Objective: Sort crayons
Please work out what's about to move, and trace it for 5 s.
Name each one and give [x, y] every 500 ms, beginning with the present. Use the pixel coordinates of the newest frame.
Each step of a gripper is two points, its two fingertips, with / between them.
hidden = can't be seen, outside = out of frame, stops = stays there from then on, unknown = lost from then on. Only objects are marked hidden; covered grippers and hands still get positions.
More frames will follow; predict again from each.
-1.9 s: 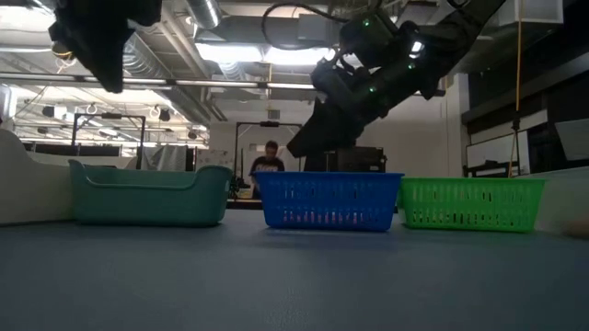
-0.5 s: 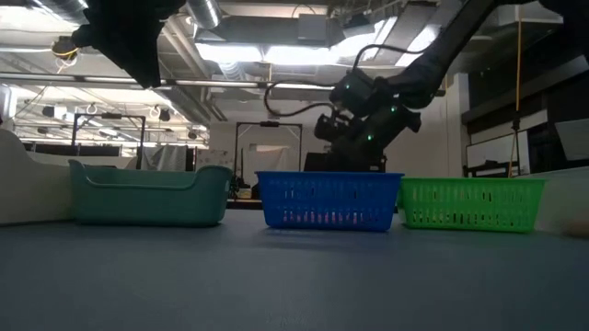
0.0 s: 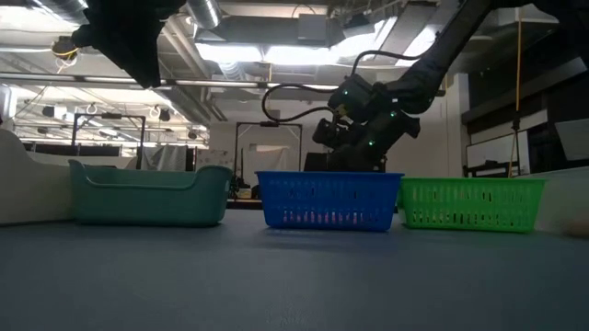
pink crayon: hidden hidden hidden hidden hidden hidden [301, 151] [291, 113] [302, 129] hidden hidden
robot's left gripper: [150, 89]/[157, 87] [152, 89]/[159, 87] [152, 89]/[159, 87] [181, 88]/[187, 86] [195, 103]/[198, 100] [197, 110]/[198, 107] [196, 114]/[198, 111] stops
robot's right gripper: [307, 201]/[307, 201] [308, 215]/[308, 214] [308, 215]/[309, 215] [309, 216]/[309, 216] [309, 216]/[309, 216] [308, 209]/[308, 209] [300, 147]/[300, 148] [291, 105]/[291, 106] [303, 123]/[303, 124] [316, 144]/[316, 144] [317, 144]/[316, 145]

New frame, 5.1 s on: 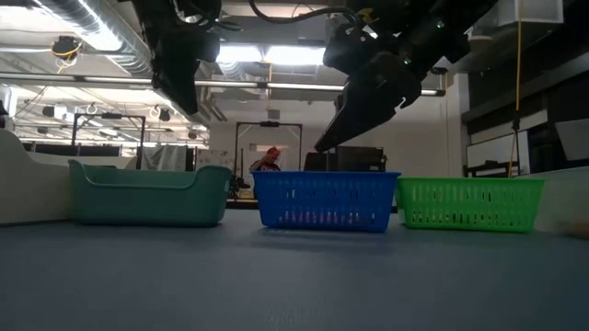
robot's left gripper: [193, 115]/[196, 112] [219, 103]/[221, 100] [257, 53]/[257, 53] outside [163, 4]/[163, 4] [163, 46]/[163, 46] [147, 41]/[147, 41] [156, 49]/[156, 49] [157, 58]/[157, 58] [156, 83]/[156, 82] [156, 83]/[156, 83]
robot's right gripper: [317, 143]/[315, 145] [317, 127]/[315, 130] [334, 29]/[334, 30] outside outside [481, 37]/[480, 37] [501, 26]/[500, 27] [504, 6]/[503, 7] [491, 24]/[490, 25] [476, 81]/[475, 81] [475, 82]/[475, 83]

